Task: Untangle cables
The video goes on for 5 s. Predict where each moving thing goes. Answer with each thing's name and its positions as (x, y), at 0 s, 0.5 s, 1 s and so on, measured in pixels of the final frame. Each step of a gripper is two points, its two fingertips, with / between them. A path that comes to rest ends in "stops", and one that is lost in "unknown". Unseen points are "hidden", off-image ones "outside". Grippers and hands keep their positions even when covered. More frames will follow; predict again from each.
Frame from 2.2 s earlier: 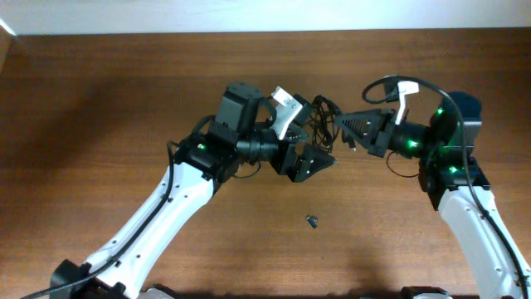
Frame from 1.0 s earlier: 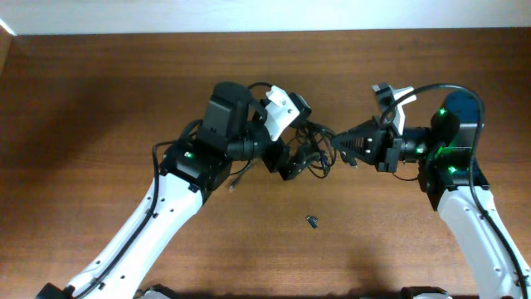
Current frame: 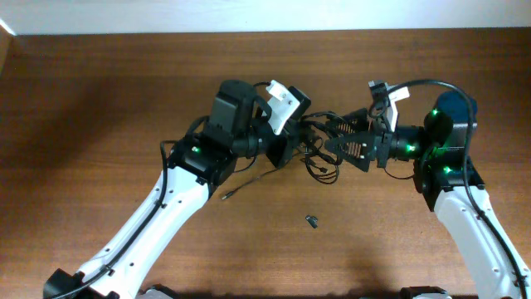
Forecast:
tangled black cables: (314, 151) (282, 105) (300, 102) (317, 103) (324, 112) (323, 125) (310, 141) (300, 130) (340, 119) (323, 164) (313, 177)
robot's left gripper: (311, 131)/(311, 131) (265, 99)/(265, 98) (270, 107)/(270, 107) (296, 104)/(297, 104) (322, 113)/(322, 112) (297, 121)/(297, 121) (278, 147)/(278, 147) (251, 148)/(251, 148) (237, 150)/(237, 150) (236, 149)/(237, 149) (221, 152)/(257, 128)
robot's right gripper: (326, 143)/(326, 125) (324, 129)/(334, 124) (323, 145)/(329, 125) (323, 136)/(340, 122) (329, 132)/(336, 126) (325, 143)/(325, 143) (328, 122)/(328, 122) (336, 101)/(336, 101) (427, 79)/(427, 79) (449, 84)/(441, 90) (440, 98)/(432, 100)

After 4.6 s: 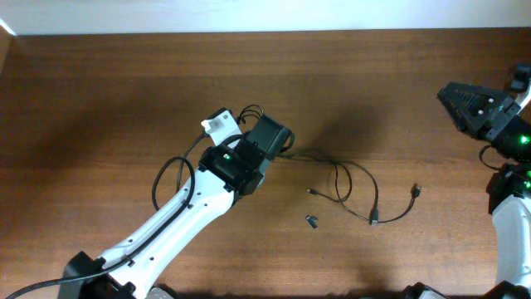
tangled black cables: (319, 173) (312, 178) (300, 180) (293, 181) (294, 181) (294, 181) (294, 181) (294, 181) (287, 177) (280, 175) (273, 183)
robot's left gripper: (236, 149)/(238, 147) (217, 149)/(254, 128) (184, 150)/(219, 127) (187, 178)/(222, 160) (195, 217)/(227, 193) (202, 213)/(220, 191) (205, 206)/(213, 196) (202, 207)/(215, 190) (210, 198)/(210, 198) (163, 164)/(163, 164) (134, 224)/(148, 195)
robot's right gripper: (447, 87)/(439, 92) (438, 100)/(431, 102) (346, 141)/(339, 127) (318, 124)/(322, 127) stops

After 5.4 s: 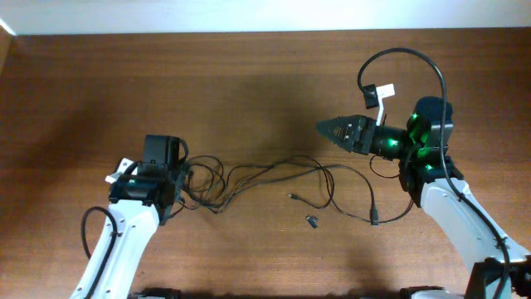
tangled black cables: (270, 184) (275, 184) (275, 184) (275, 184) (275, 184) (273, 186) (271, 186) (268, 177) (253, 193) (246, 198) (243, 198)
robot's left gripper: (154, 209)/(171, 170) (192, 165)/(218, 141) (212, 168)/(233, 155) (204, 171)/(227, 159) (201, 181)/(227, 169) (210, 185)/(221, 180) (216, 183)/(216, 183) (201, 141)/(201, 141) (137, 200)/(138, 195) (155, 211)/(149, 189) (140, 202)/(172, 172)

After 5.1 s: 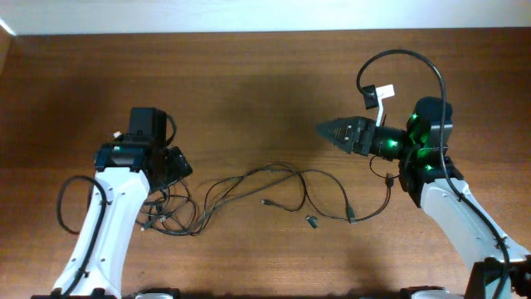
tangled black cables: (242, 199) (244, 199) (244, 199) (244, 199) (244, 199) (244, 199) (246, 199) (245, 199) (242, 197) (232, 191) (209, 197)
robot's left gripper: (139, 193)/(177, 170) (162, 192)/(203, 182) (177, 201)/(216, 193) (177, 192)/(212, 176) (158, 207)/(195, 193) (169, 210)/(194, 200) (183, 207)/(206, 201) (197, 206)/(197, 206) (182, 187)/(182, 187) (118, 173)/(118, 173) (72, 201)/(72, 201)

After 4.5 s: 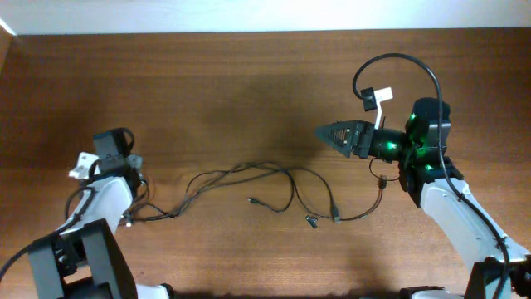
tangled black cables: (234, 191) (210, 196) (198, 195) (192, 202) stops
robot's left gripper: (123, 172)/(123, 172) (72, 201)/(72, 201) (101, 163)/(101, 163) (95, 207)/(56, 192) (73, 192)/(67, 154) (92, 246)/(108, 207) (99, 228)/(121, 193) (110, 224)/(133, 192) (109, 224)/(133, 192) (101, 233)/(126, 199) (103, 237)/(127, 205)

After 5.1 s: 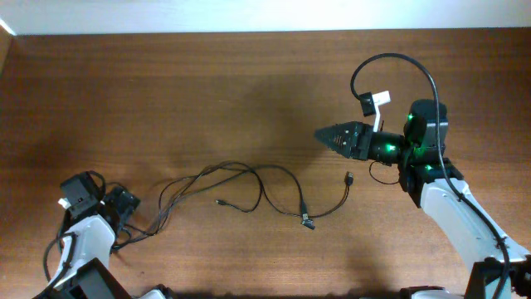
robot's left gripper: (102, 235)/(126, 202) (97, 218)/(120, 186) (67, 195)/(88, 161) (66, 185)/(88, 153) (99, 212)/(122, 180) (101, 218)/(124, 185) (104, 224)/(130, 193) (94, 230)/(124, 201) (93, 227)/(123, 198) (102, 216)/(116, 203) (115, 210)/(115, 210)
robot's right gripper: (316, 134)/(323, 136) (316, 134)/(323, 136) (316, 134)/(323, 137) (316, 134)/(323, 137) (315, 138)/(325, 146) (306, 142)/(319, 148) stops

